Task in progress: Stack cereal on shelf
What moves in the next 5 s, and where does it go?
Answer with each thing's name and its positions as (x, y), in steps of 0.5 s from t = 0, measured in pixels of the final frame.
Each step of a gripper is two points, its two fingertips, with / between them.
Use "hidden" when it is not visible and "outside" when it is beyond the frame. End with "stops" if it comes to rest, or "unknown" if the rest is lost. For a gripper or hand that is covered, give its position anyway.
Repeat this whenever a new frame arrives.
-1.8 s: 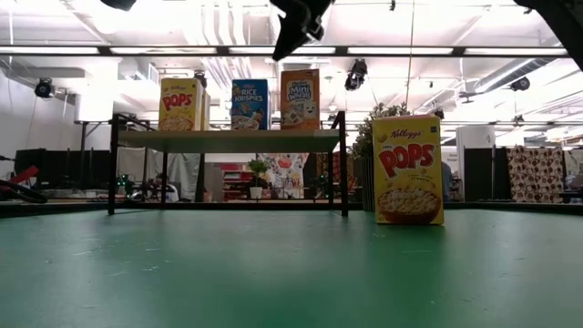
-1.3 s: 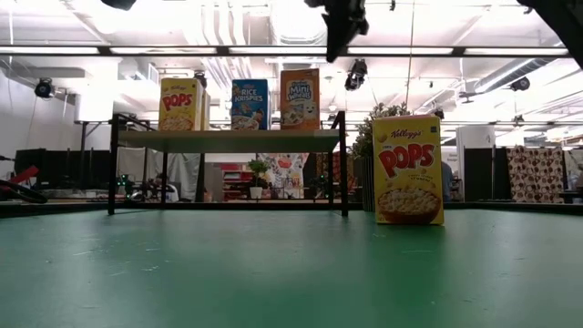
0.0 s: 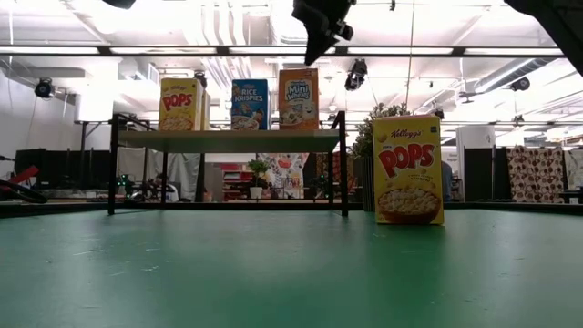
yellow Corn Pops box: (408, 170) (408, 170) (408, 170) (408, 170) (408, 170) (403, 165) (397, 157) (334, 93) (258, 15) (234, 36) (221, 72)
robot's left gripper: outside outside outside outside outside outside outside outside outside (139, 0)/outside (128, 3)/outside
robot's right gripper: (306, 66)/(306, 66) (274, 12)/(274, 13) (343, 30)/(343, 30) (380, 83)/(380, 87) (406, 98)/(402, 107) (413, 127)/(407, 136) (402, 128)/(399, 133) (344, 56)/(345, 66) outside (242, 15)/(245, 20) (225, 49)/(229, 51)

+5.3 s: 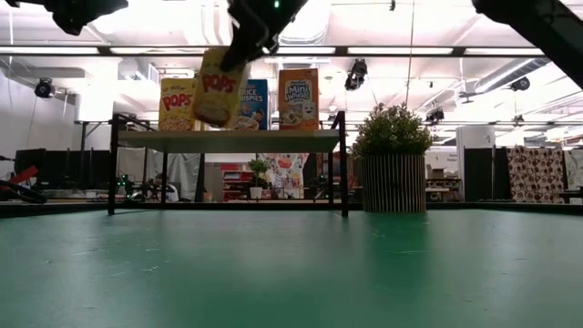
yellow Corn Pops box: (220, 87) (212, 94) (210, 97) (210, 97) (210, 97) (206, 97) (194, 97) stops
robot's left gripper: (127, 2)/outside outside outside outside outside outside outside outside outside outside outside
robot's right gripper: (224, 66)/(228, 67) (222, 73)/(228, 74) (222, 72)/(229, 74) (226, 50)/(234, 54) (232, 56)/(233, 56) (233, 77)/(233, 77) (217, 68)/(217, 68) (229, 59)/(229, 59) (237, 45)/(237, 45) (262, 54)/(262, 54) (289, 36)/(289, 36)

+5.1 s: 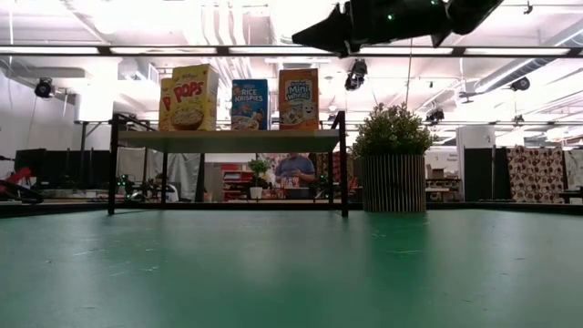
yellow Corn Pops box: (194, 97) (194, 97) (194, 97) (194, 97) (194, 97) (193, 97) (193, 97) (193, 97) (193, 97) (193, 97) (181, 94)
robot's left gripper: outside (199, 16)/(189, 11) (216, 45)/(208, 41) (206, 65)/(198, 60) (207, 76)/(199, 71) stops
robot's right gripper: (293, 36)/(293, 36) (304, 28)/(304, 28) (306, 36)/(306, 36) stops

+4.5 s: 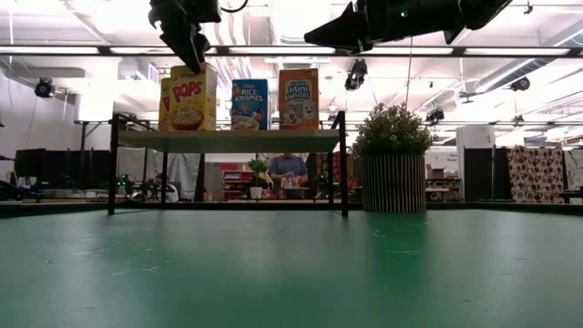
yellow Corn Pops box: (193, 97) (181, 94) (169, 90) (168, 90) (170, 91) (170, 92) (170, 93) stops
robot's left gripper: (206, 79)/(198, 73) (204, 78)/(199, 74) (184, 72)/(179, 67) (180, 71)/(175, 67) (182, 72)/(177, 68) (183, 71)/(178, 67) (181, 75)/(176, 71) (182, 76)/(178, 72) stops

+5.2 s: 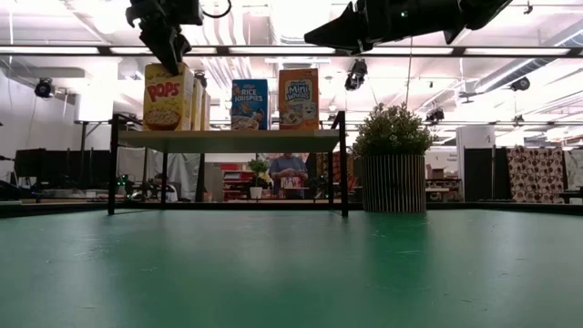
robot's left gripper: (181, 80)/(176, 76) (182, 80)/(174, 74) (180, 52)/(174, 44) (200, 2)/outside outside outside outside outside stops
robot's right gripper: (306, 37)/(306, 37) (306, 37)/(306, 37) (306, 37)/(306, 37) (309, 45)/(309, 45) (365, 23)/(365, 23) (564, 27)/(564, 27) outside outside outside outside outside/(409, 0)

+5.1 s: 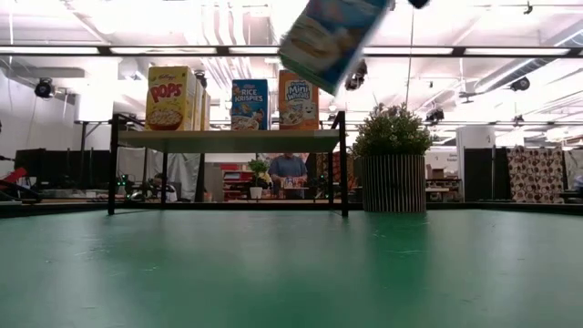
blue Rice Krispies box: (337, 29) (281, 2) (244, 29) (248, 75) (244, 87) (252, 93) (258, 94) (258, 94) (255, 94) (246, 95) (242, 97)
robot's right gripper: outside outside outside (257, 44)/(258, 47) (252, 65)/(254, 67) (249, 63)/(253, 66) (246, 60)/(250, 64) (272, 28)/(273, 32) (281, 74)/(281, 74) (261, 67)/(261, 67) (265, 73)/(265, 72)

